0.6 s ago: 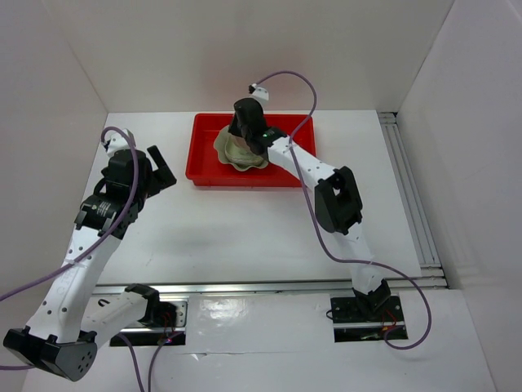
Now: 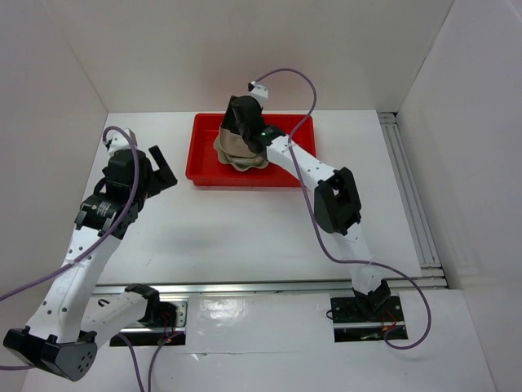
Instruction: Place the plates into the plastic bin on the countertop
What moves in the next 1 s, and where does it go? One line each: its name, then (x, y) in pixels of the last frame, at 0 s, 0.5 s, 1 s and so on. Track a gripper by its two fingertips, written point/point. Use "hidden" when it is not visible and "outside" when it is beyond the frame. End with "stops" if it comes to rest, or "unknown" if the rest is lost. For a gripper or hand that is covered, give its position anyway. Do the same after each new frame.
robot's right gripper: (224, 118)/(239, 122) (220, 115)/(245, 121) (251, 156)/(282, 154)

